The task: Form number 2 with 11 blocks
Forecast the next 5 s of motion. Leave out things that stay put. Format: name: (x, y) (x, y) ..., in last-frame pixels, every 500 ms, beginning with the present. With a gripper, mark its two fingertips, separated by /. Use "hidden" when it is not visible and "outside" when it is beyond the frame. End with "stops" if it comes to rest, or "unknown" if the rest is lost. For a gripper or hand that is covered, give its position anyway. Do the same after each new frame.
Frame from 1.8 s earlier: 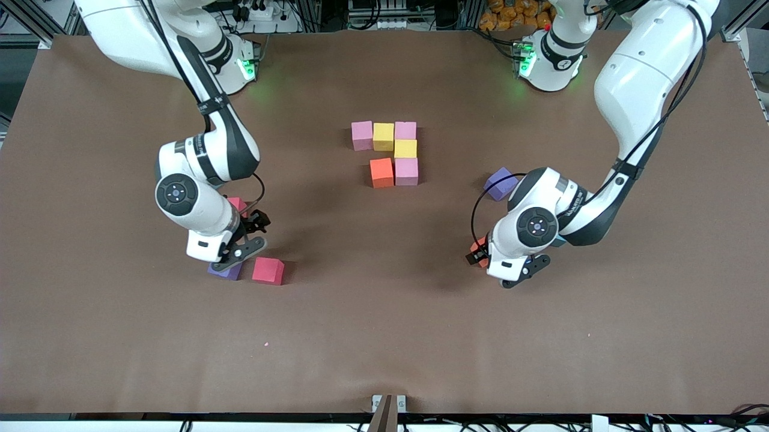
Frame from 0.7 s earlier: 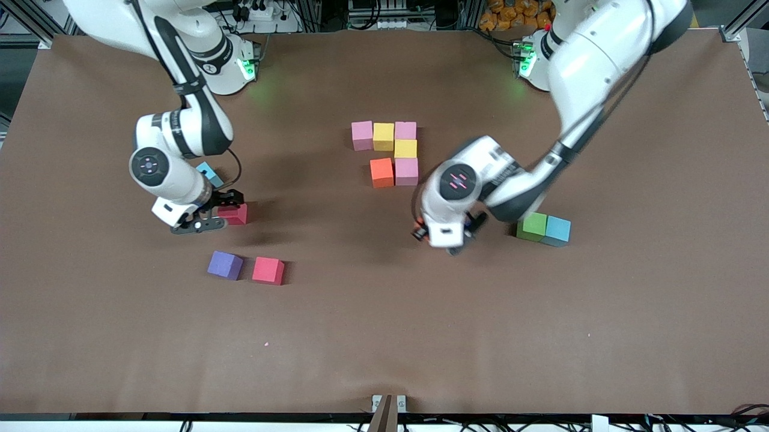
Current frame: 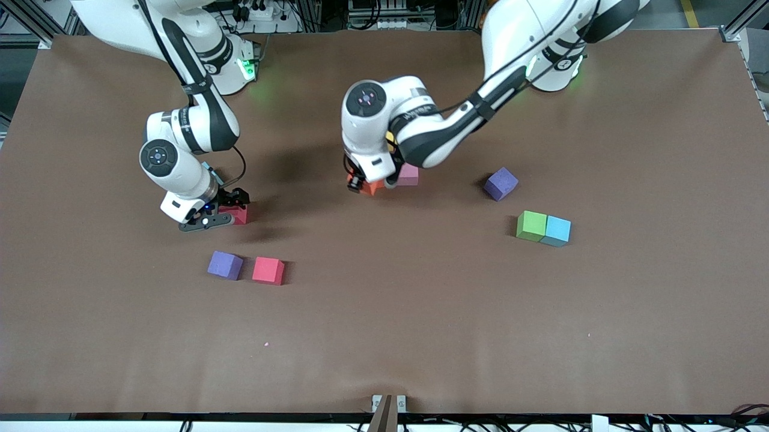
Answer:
orange block: (370, 181) (345, 169) (351, 172) (357, 174) (360, 175) (361, 175) (361, 175) (361, 175) (361, 175) hidden hidden
red block: (234, 212) (234, 213) (230, 216) (230, 219) (241, 220) (248, 218) (269, 216) (298, 214) (342, 204) (357, 199) (362, 194)
robot's left gripper: (358, 188)/(365, 169) (341, 176)/(344, 157) (349, 180)/(350, 162) (355, 182)/(356, 164) (359, 185)/(359, 167) (358, 190)/(358, 162) (356, 191)/(356, 161) (387, 209)/(388, 177) (442, 225)/(450, 193) (483, 210)/(497, 182) (496, 204)/(511, 178)
robot's right gripper: (211, 213)/(242, 207) (213, 215)/(244, 209) (218, 216)/(237, 213) (217, 219)/(236, 216) (231, 217)/(250, 216) (237, 216)/(256, 215) (258, 212)/(277, 212) (289, 211)/(308, 212) (333, 207)/(351, 207) (349, 202)/(368, 201) (350, 195)/(368, 194)

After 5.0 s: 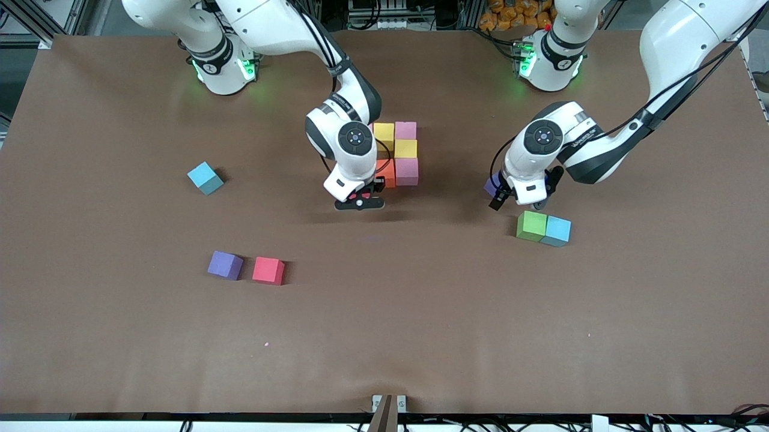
purple block: (501, 184) (501, 184) (499, 186) (489, 192) (443, 213) (401, 232) (387, 242) (374, 237) (364, 228) (366, 223) (367, 221)
robot's left gripper: (496, 204)/(511, 178) (495, 196)/(512, 173) (492, 190)/(511, 170) (484, 192)/(496, 179) (437, 215)/(446, 199) (397, 239)/(400, 220) (386, 251)/(385, 232) (369, 240)/(377, 223) (356, 225)/(370, 215) (359, 221)/(376, 214) (361, 217)/(378, 211)
robot's right gripper: (350, 195)/(368, 194) (348, 193)/(373, 192) (348, 194)/(378, 192) (318, 211)/(351, 212) (244, 250)/(279, 251) (244, 265)/(278, 266) (250, 272)/(283, 272) (253, 273)/(285, 272) (262, 277)/(283, 277) (258, 281)/(280, 281) (253, 281)/(275, 281)

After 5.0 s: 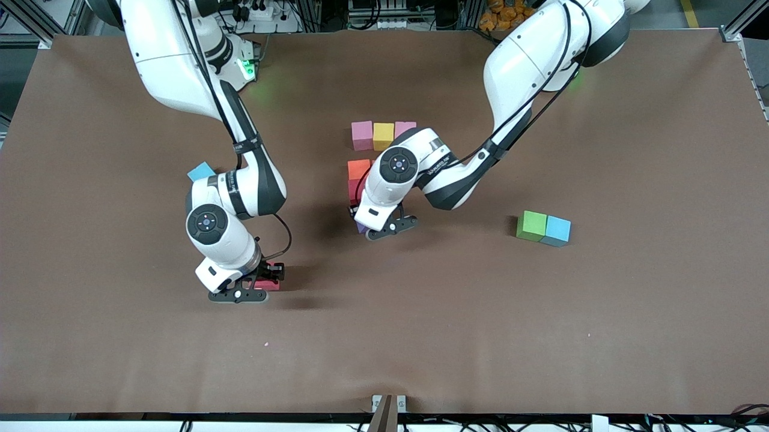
red block: (267, 277) (267, 277) (267, 277) (267, 277) (267, 277) (267, 277) (267, 277) (278, 273) (311, 254) (355, 227) (380, 212)
robot's left gripper: (361, 217)/(378, 211) (357, 214)/(374, 209) (357, 216)/(375, 212) (358, 216)/(376, 213) (355, 213)/(373, 210) (352, 210)/(372, 208) (346, 212)/(376, 207) (346, 221)/(379, 215) (423, 241)/(456, 230) (499, 243)/(533, 234) (541, 241)/(571, 226)
robot's right gripper: (253, 281)/(275, 281) (253, 281)/(275, 281) (254, 280)/(276, 280) (255, 280)/(276, 280) (255, 280)/(276, 280) (255, 280)/(277, 280) (255, 280)/(277, 280) (264, 275)/(286, 277) (296, 253)/(316, 259) (345, 221)/(362, 233) (372, 201)/(384, 217)

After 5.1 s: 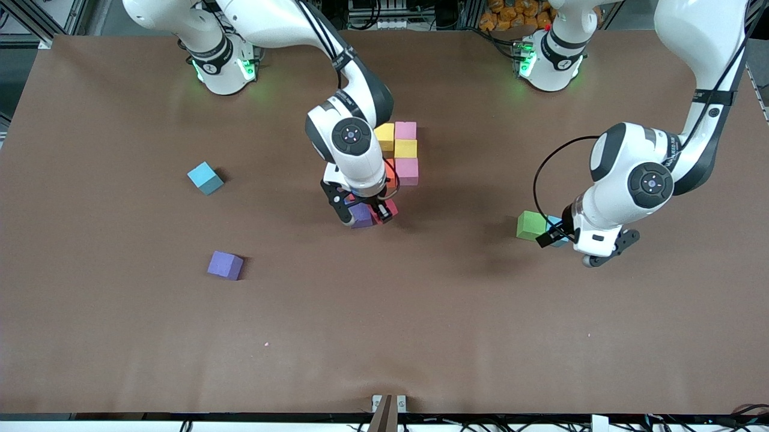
green block: (531, 226) (531, 226) (531, 226) (531, 226) (531, 226) (531, 226) (528, 227) (516, 231) (491, 234) (457, 231) (437, 223)
robot's left gripper: (543, 242)/(570, 223) (540, 240)/(555, 211) (525, 234)/(535, 205) (526, 233)/(534, 203) (530, 233)/(536, 204) (532, 234)/(539, 205) (530, 235)/(536, 209) (522, 240)/(526, 222) (492, 245)/(494, 228) (453, 241)/(453, 223) (430, 228)/(428, 211)
robot's right gripper: (372, 201)/(383, 218) (379, 202)/(382, 221) (384, 200)/(384, 219) (382, 201)/(382, 220) (380, 202)/(380, 221) (379, 201)/(379, 223) (378, 196)/(378, 225) (379, 195)/(379, 225) (360, 204)/(364, 235) (286, 238)/(295, 271) (206, 253)/(218, 286)

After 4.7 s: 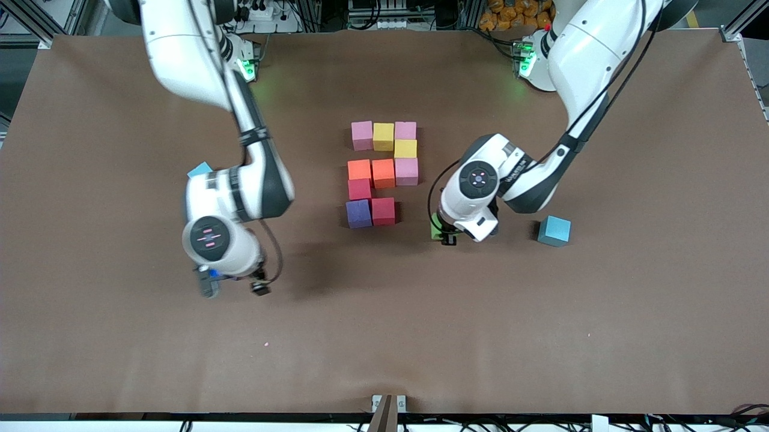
green block: (445, 227) (432, 220) (419, 213) (412, 210) (409, 209) stops
robot's left gripper: (442, 236)/(442, 218) (426, 227)/(424, 209) (416, 221)/(414, 203) (409, 216)/(409, 199) (407, 215)/(407, 198) (407, 217)/(407, 200) (404, 219)/(404, 202) (402, 224)/(402, 196) (403, 229)/(402, 198) (410, 235)/(415, 203) (445, 253)/(464, 223)
robot's right gripper: (254, 249)/(264, 282) (174, 249)/(189, 283) (151, 234)/(177, 258) (142, 202)/(171, 215) (157, 178)/(190, 184) (139, 182)/(176, 183) (135, 182)/(177, 179) (93, 162)/(140, 160) (74, 155)/(122, 152) (64, 157)/(113, 155) (55, 159)/(103, 158)

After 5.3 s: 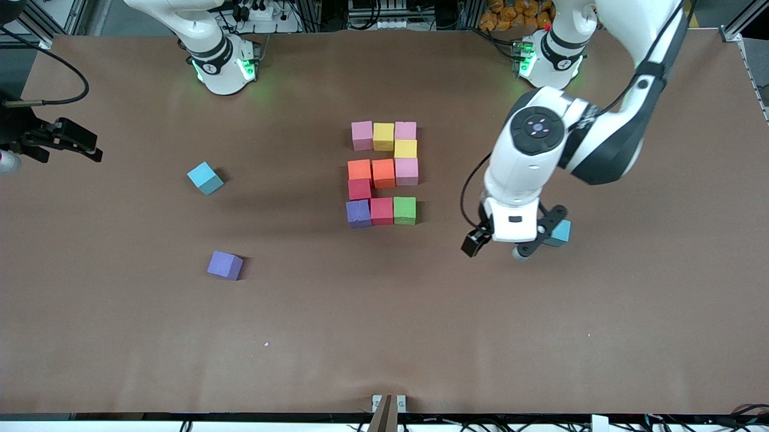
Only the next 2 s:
robot's left gripper: (474, 252)/(500, 226) (537, 233)/(576, 215) (595, 204)/(643, 195) (639, 182)/(691, 178) (635, 178)/(687, 174)

